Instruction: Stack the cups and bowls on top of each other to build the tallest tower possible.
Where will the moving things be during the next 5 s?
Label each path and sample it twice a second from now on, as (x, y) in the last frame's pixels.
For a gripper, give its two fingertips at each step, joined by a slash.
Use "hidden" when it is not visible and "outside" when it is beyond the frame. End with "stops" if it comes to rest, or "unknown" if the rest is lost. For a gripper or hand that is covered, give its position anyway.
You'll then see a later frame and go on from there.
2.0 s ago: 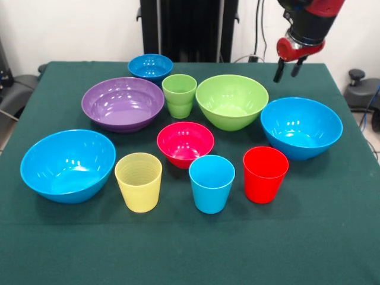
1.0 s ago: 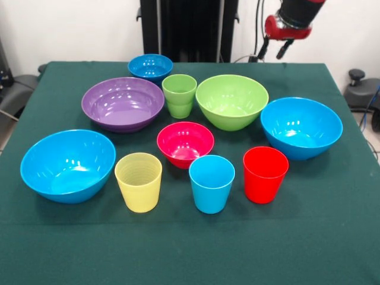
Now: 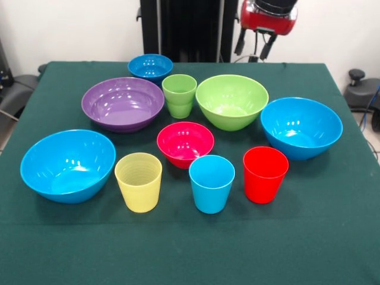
gripper: (262, 58)/(244, 55) (253, 64)/(233, 60) (241, 80)/(223, 78) (240, 91)/(223, 92) (249, 93)/(234, 96) (250, 94)/(234, 97) (272, 80)/(255, 82) (301, 60)/(282, 61) (294, 70)/(275, 72) (285, 65)/(267, 66) (275, 62)/(257, 61)

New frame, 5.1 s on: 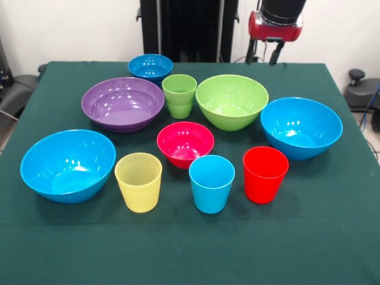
gripper: (272, 65)/(254, 64) (262, 78)/(245, 76) (250, 81)/(234, 79) (244, 79)/(229, 77) (250, 73)/(233, 69) (268, 32)/(249, 26) (285, 5)/(264, 0) (289, 18)/(268, 17) (287, 38)/(268, 40) (300, 43)/(283, 47) (301, 40)/(284, 44)

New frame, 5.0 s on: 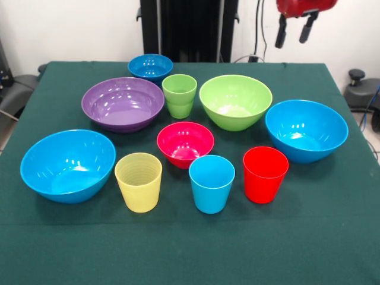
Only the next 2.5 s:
gripper: (305, 43)/(288, 47) (297, 30)/(279, 33) (285, 29)/(266, 30) (259, 22)/(242, 14) (225, 26)/(214, 16) (211, 33)/(197, 23)

